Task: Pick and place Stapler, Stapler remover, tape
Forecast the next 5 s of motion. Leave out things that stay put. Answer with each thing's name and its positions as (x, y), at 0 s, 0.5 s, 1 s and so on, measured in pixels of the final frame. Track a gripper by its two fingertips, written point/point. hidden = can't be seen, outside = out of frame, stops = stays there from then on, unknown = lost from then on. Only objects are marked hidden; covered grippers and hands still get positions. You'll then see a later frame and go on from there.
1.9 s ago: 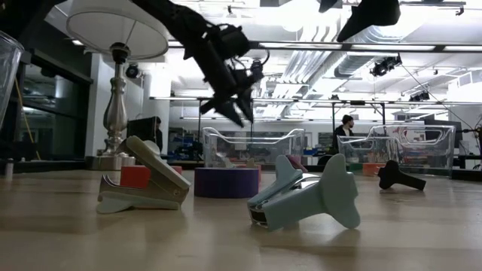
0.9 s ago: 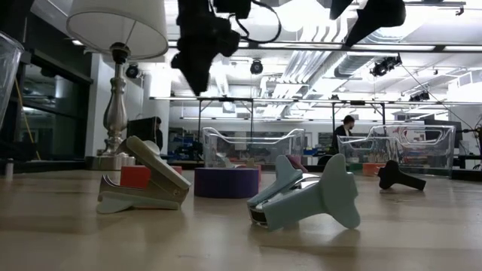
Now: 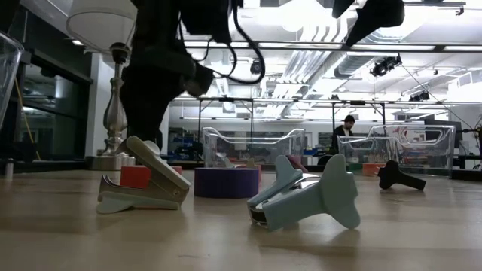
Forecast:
red tape roll: (151, 178) (151, 178) (151, 178) (151, 178) (148, 176) (146, 174) (185, 108) (228, 24) (243, 2) hidden hidden
robot's left gripper: (140, 145)/(148, 143) (143, 153)/(157, 148) (133, 171)/(146, 168) (140, 176)/(148, 174) (141, 185)/(147, 186) (145, 183)/(145, 183) (184, 120)/(185, 120) (238, 33)/(240, 30) (253, 1)/outside outside outside
robot's right gripper: (335, 19)/(349, 44) (335, 18)/(349, 44) (335, 18)/(349, 44) (334, 18)/(349, 44) (333, 18)/(348, 43) (332, 18)/(348, 43) (325, 21)/(342, 44) (301, 5)/(314, 28) (288, 2)/(292, 21) outside outside

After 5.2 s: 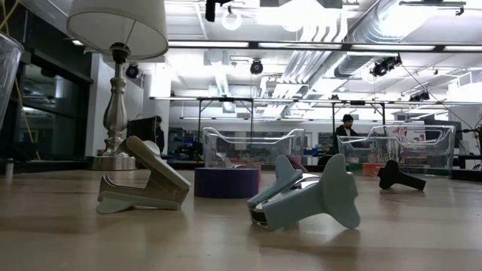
red tape roll: hidden hidden hidden hidden hidden hidden hidden (348, 82) (368, 107) (384, 129) (389, 135)
robot's left gripper: outside outside outside outside outside (246, 6)/outside (243, 7)/outside (241, 11)/outside (240, 16)/outside (238, 21)/(247, 3) (238, 21)/(247, 3)
robot's right gripper: outside outside outside outside outside (268, 4)/(269, 6) (306, 56)/(307, 56) (338, 79)/(340, 79) (354, 107)/(356, 107) (374, 135)/(376, 135) (377, 141)/(380, 141)

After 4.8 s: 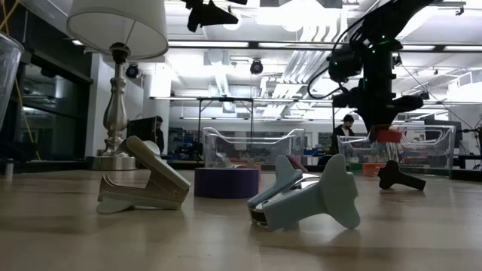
red tape roll: (386, 135) (392, 135) (394, 134) (391, 145) (387, 158) stops
robot's left gripper: (238, 21)/(247, 3) (238, 21)/(246, 3) (238, 21)/(246, 3) (238, 21)/(246, 3) (238, 21)/(246, 3) (236, 25)/(245, 8) (237, 54)/(246, 37) (234, 116)/(241, 104) (234, 148)/(231, 145) (239, 153)/(227, 156) (241, 164)/(232, 169)
robot's right gripper: (376, 140)/(380, 140) (382, 140)/(386, 140) (384, 140)/(388, 140) (381, 139)/(389, 140) (379, 139)/(392, 140) (374, 132)/(387, 134) (357, 106)/(370, 111) (354, 87)/(365, 94) stops

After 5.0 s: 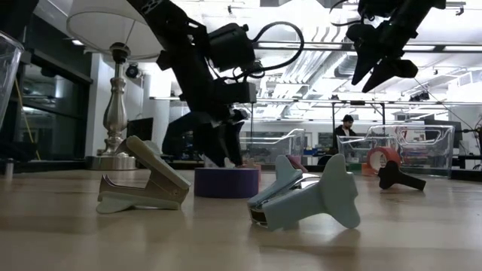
pink tape roll: (245, 174) (254, 159) (262, 145) (274, 108) (288, 56) (300, 4) hidden hidden hidden hidden hidden
robot's left gripper: (241, 164)/(232, 169) (240, 177)/(232, 182) (251, 159)/(250, 159) (298, 89)/(298, 89) (312, 18)/(312, 17) outside outside outside outside stops
robot's right gripper: (354, 85)/(363, 92) (354, 85)/(364, 92) (355, 86)/(364, 92) (340, 70)/(346, 80) (316, 37)/(317, 49) (320, 26)/(321, 37) outside/(322, 12) outside outside outside outside

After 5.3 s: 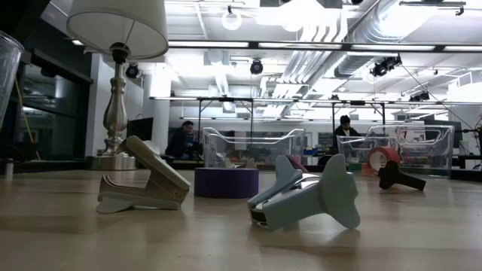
pink tape roll: hidden hidden (336, 11) (353, 44) (373, 87) (386, 114) (394, 131) (402, 149) (406, 169) (403, 170) (401, 170)
robot's left gripper: outside outside outside outside (284, 10)/outside (275, 23)/(282, 4) (271, 27)/(278, 9) (271, 27)/(278, 9) (271, 28)/(277, 10) (244, 51)/(250, 37) (228, 57)/(232, 43)
robot's right gripper: outside outside (328, 10)/(329, 12) (359, 55)/(361, 55) (383, 92)/(386, 91) (399, 113)/(402, 112) (407, 129)/(411, 127) (406, 130)/(417, 124) (405, 131)/(417, 122) (382, 109)/(395, 105) (366, 95)/(377, 94)

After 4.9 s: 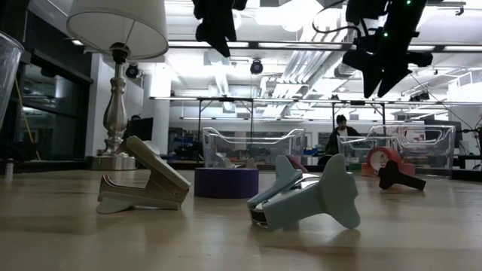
purple tape roll: (227, 183) (227, 183) (227, 183) (227, 183) (224, 183) (219, 183) (235, 160) (265, 121) (297, 69) (319, 26) hidden
robot's left gripper: (228, 56)/(234, 41) (206, 96)/(202, 83) (201, 126)/(168, 113) (233, 148)/(192, 150) (229, 185)/(182, 191) (217, 192)/(196, 195) (211, 189)/(206, 190) (254, 140)/(252, 139) (308, 70)/(308, 69) outside outside
robot's right gripper: (369, 97)/(380, 96) (361, 93)/(371, 92) (360, 92)/(366, 90) (356, 91)/(362, 89) (356, 91)/(362, 88) (356, 91)/(362, 88) (357, 91)/(362, 88) (354, 91)/(358, 89) (343, 82)/(345, 82) (339, 9)/(339, 14) outside

